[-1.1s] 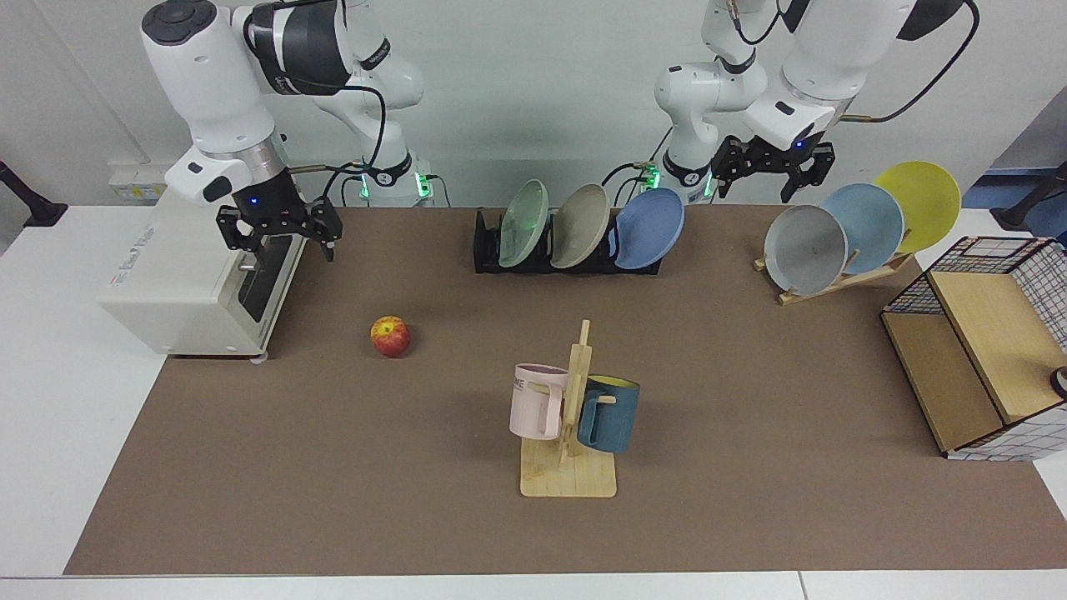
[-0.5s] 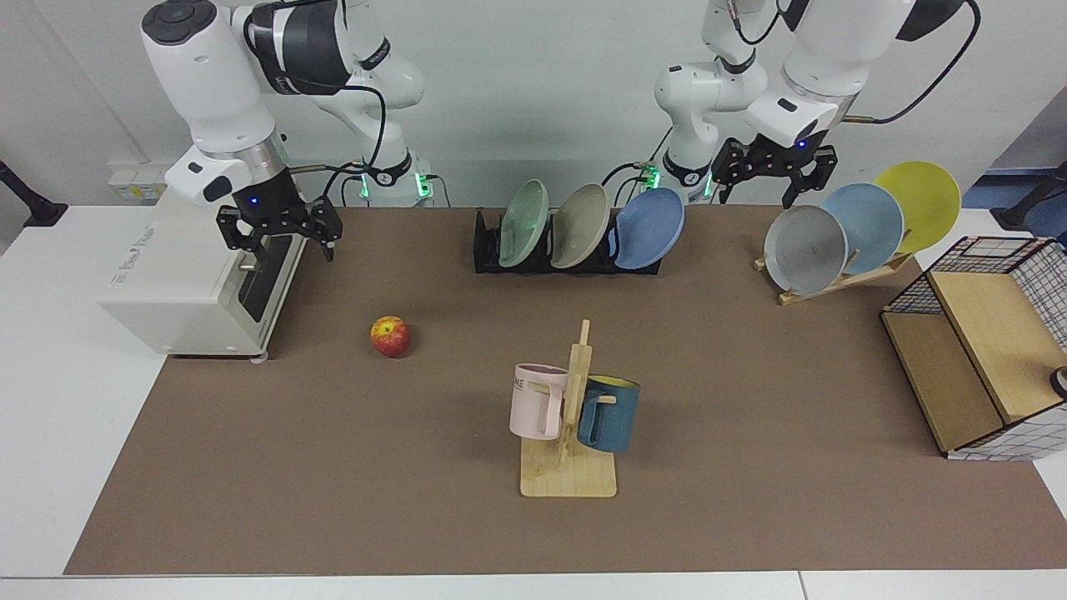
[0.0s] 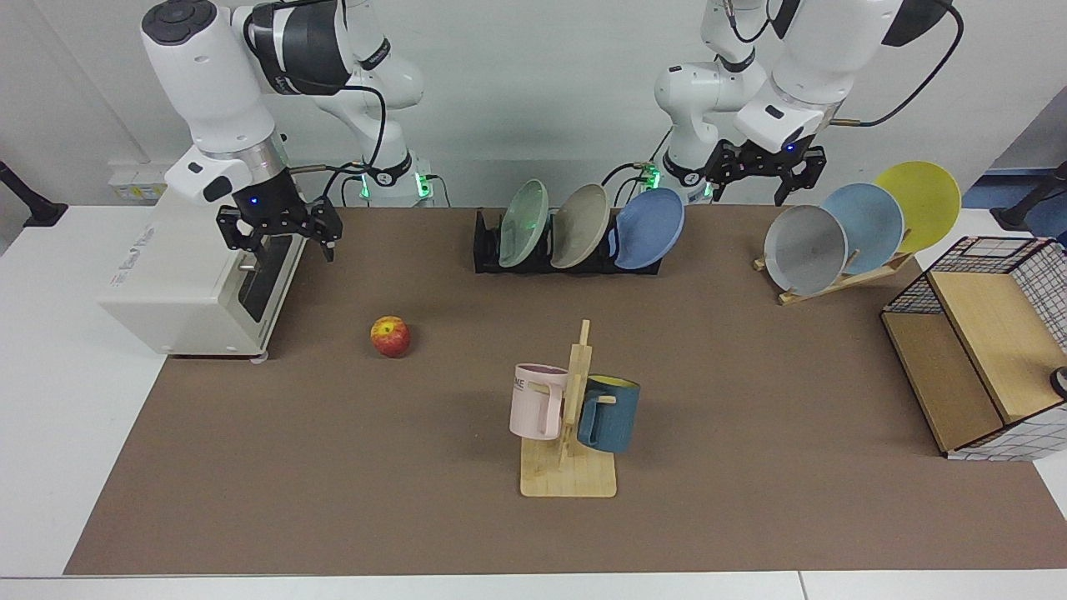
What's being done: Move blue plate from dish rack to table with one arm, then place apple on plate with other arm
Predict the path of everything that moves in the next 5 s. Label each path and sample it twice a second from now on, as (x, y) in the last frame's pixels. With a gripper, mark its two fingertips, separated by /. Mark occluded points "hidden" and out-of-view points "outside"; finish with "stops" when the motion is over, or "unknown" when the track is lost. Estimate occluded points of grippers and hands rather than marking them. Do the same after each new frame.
blue plate: (647, 228) (647, 228) (647, 228) (646, 228) (645, 228) (648, 228) (659, 232) (644, 271) (579, 310) (556, 319) (544, 324)
red apple: (390, 337) (390, 337) (390, 337) (390, 337) (390, 337) (390, 337) (388, 337) (366, 322) (350, 299) stops
left gripper: (247, 262)/(330, 260) (265, 273)/(345, 268) (327, 317)/(391, 306) (354, 349)/(409, 337) (365, 354)/(413, 343) (370, 351)/(411, 342) (368, 350)/(410, 342) (346, 332)/(391, 328) (328, 309)/(375, 306) stops
right gripper: (714, 202)/(779, 205) (687, 203)/(742, 208) (664, 218)/(711, 228) (654, 221)/(690, 229) (655, 222)/(674, 226) (664, 220)/(676, 223) (675, 220)/(687, 222) (665, 262)/(676, 262) (602, 305)/(610, 310) (581, 309)/(592, 315) (579, 303)/(605, 312)

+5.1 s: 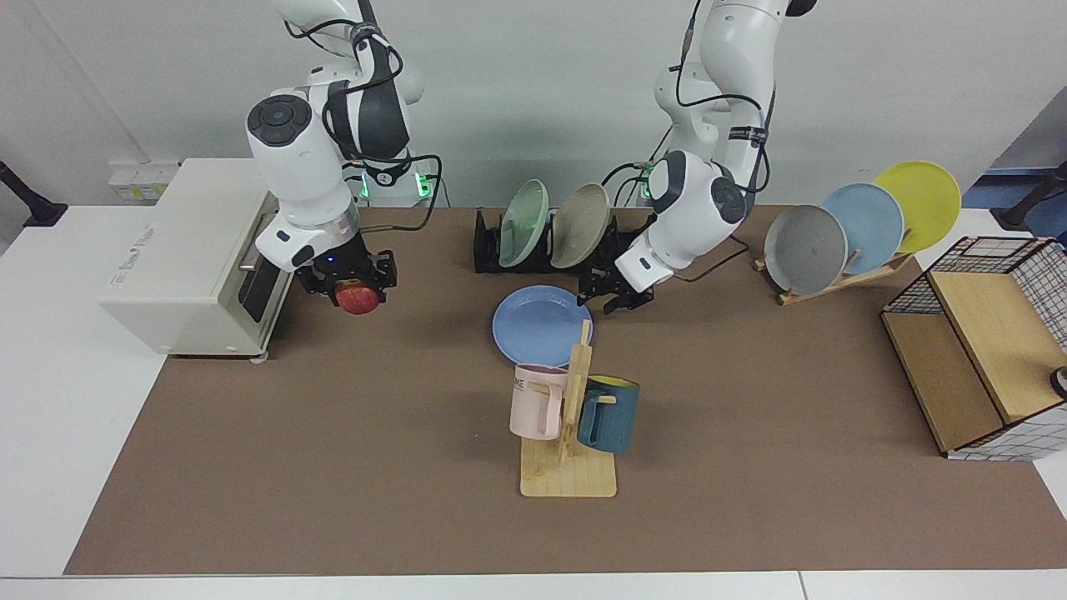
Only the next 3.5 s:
red apple: (357, 295) (405, 287) (438, 285) (536, 312) (544, 322) stops
left gripper: (335, 303)/(382, 300) (383, 297)/(430, 293) (418, 293)/(463, 292) (516, 318)/(558, 318) (523, 328)/(566, 327) (519, 324)/(569, 323) (454, 322)/(511, 320) (304, 323)/(373, 315)
right gripper: (579, 302)/(607, 312) (686, 254)/(735, 261) (700, 239)/(760, 247) (734, 210)/(799, 215) (735, 212)/(800, 217) (741, 212)/(806, 217) (752, 213)/(818, 217) (755, 213)/(820, 217)

